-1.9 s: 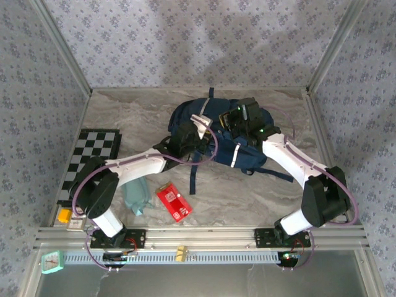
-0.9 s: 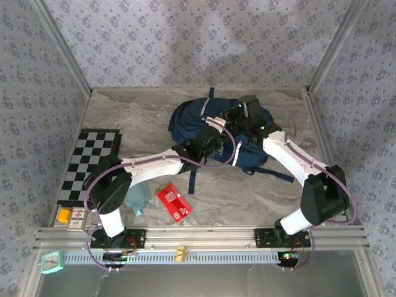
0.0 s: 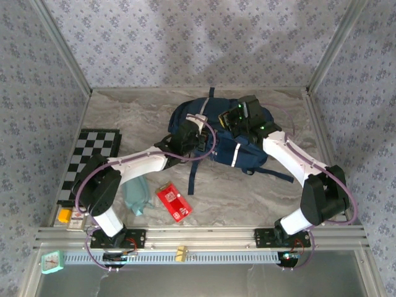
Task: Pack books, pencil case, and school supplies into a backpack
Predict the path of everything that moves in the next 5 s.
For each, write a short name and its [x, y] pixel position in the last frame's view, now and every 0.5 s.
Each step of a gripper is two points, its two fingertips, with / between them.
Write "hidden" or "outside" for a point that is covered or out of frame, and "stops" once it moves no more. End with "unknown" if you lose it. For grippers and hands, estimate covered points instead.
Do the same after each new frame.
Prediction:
navy blue backpack: [222, 132] [222, 132] [222, 132] [223, 132] [225, 133] [217, 131] [208, 129] [205, 127] [212, 127] [219, 127] [223, 127]
robot's left gripper: [192, 129]/[192, 129] [195, 134]/[202, 137] [203, 129]/[205, 130] [196, 129]/[196, 129] [185, 133]/[185, 133] [202, 141]/[202, 141] [204, 142]/[204, 143] [205, 145]/[205, 145] [192, 147]/[192, 147] [173, 146]/[173, 146] [177, 146]/[177, 146]
robot's right gripper: [231, 115]/[231, 115] [232, 115]/[232, 115] [232, 115]/[232, 115] [232, 116]/[232, 117] [233, 120]/[233, 120] [227, 114]/[228, 115] [229, 127]/[237, 135] [229, 135]/[231, 138] [236, 133]/[236, 133] [245, 124]/[250, 129] [229, 141]/[239, 154]

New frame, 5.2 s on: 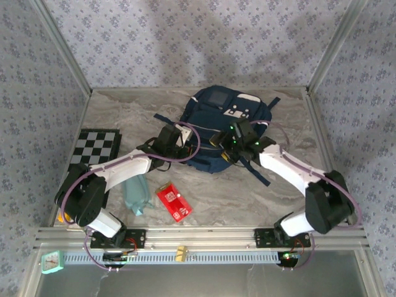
navy blue backpack: [223, 127] [220, 124] [206, 126] [206, 127] [208, 127] [210, 127] [212, 127] stops
robot's left gripper: [177, 146]/[177, 146] [178, 144]/[178, 144] [190, 151]/[190, 151] [188, 150]/[189, 150] [189, 152]/[189, 152] [188, 152]/[189, 152] [178, 147]/[178, 148] [196, 148]/[203, 152] [200, 146]/[207, 148] [201, 145]/[201, 146] [175, 136]/[175, 136]
robot's right gripper: [223, 138]/[232, 150] [222, 135]/[223, 137] [225, 138]/[226, 138] [240, 134]/[241, 135] [221, 140]/[232, 148] [221, 141]/[221, 141] [232, 130]/[232, 130] stops

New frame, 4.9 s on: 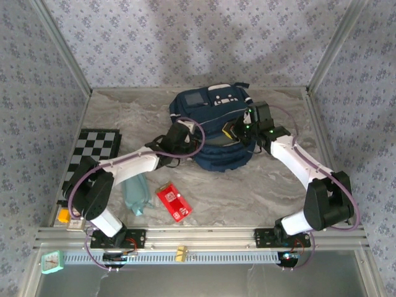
teal pencil case: [136, 186] [136, 186] [136, 186] [136, 186] [141, 180] [149, 172] [148, 172] [149, 170] [189, 146] [226, 136] [245, 142]
robot's left gripper: [181, 139]/[182, 139] [169, 128]/[169, 128] [148, 134]/[160, 133] [112, 172]/[132, 166] [116, 187]/[136, 176] [116, 174]/[132, 161] [105, 184]/[122, 171] [105, 185]/[122, 172] [112, 155]/[131, 146] [179, 132]/[195, 144] [201, 130]/[211, 145]
robot's right gripper: [234, 127]/[234, 128] [233, 127]/[233, 127] [226, 136]/[235, 143] [207, 159]/[223, 162] [200, 164]/[216, 166] [168, 161]/[186, 160] [157, 172]/[168, 168] [164, 169]/[165, 169] [202, 138]/[203, 138] [270, 147]/[270, 147] [278, 157]/[278, 158]

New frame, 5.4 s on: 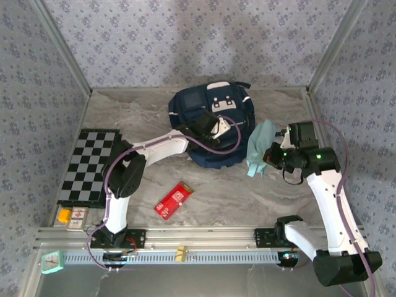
teal pencil case: [260, 147] [246, 148] [231, 136] [218, 126] [218, 126] hidden hidden hidden hidden hidden hidden
robot's left gripper: [202, 132]/[203, 132] [196, 104]/[196, 104] [194, 104]/[195, 104] [194, 102]/[194, 102] [196, 111]/[197, 111] [169, 123]/[183, 121] [161, 133]/[168, 127] [165, 131]/[171, 126] [173, 125]/[173, 125] [172, 125]/[172, 125] [177, 130]/[177, 130]
robot's right gripper: [277, 158]/[277, 158] [261, 158]/[262, 158] [235, 138]/[235, 138] [226, 126]/[234, 127] [244, 134]/[255, 137] [245, 141]/[257, 146] [230, 147]/[242, 152] [230, 146]/[241, 153] [233, 148]/[244, 155] [239, 137]/[249, 145] [245, 117]/[258, 124]

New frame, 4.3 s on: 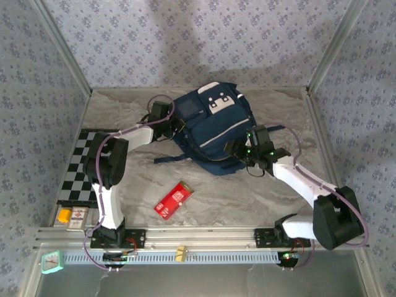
robot's left gripper: [172, 124]/[173, 124] [175, 130]/[176, 130] stops
robot's right gripper: [237, 146]/[248, 153] [242, 119]/[253, 126] [246, 130]/[262, 135] [205, 140]/[218, 143] [208, 135]/[217, 139] [218, 138]/[226, 141] [214, 139]/[222, 141] [215, 139]/[218, 139] [223, 145]/[224, 145] [218, 146]/[221, 146] [215, 145]/[220, 145]

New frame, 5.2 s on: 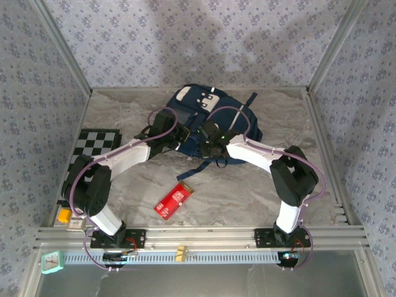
robot's left gripper: [176, 130]/[176, 130] [166, 122]/[166, 122] [166, 111]/[168, 108] [165, 135]/[173, 126] [179, 141]/[186, 131] [188, 136]/[190, 134] [180, 133]/[180, 132] [169, 122]/[170, 122] [156, 128]/[164, 119] [172, 142]/[180, 130] [177, 142]/[181, 136]
robot's right gripper: [218, 144]/[219, 144] [235, 149]/[235, 149] [220, 144]/[220, 144] [217, 145]/[218, 145] [217, 145]/[218, 145] [217, 145]/[218, 145] [234, 146]/[234, 146] [231, 144]/[231, 144] [217, 144]/[217, 144] stops

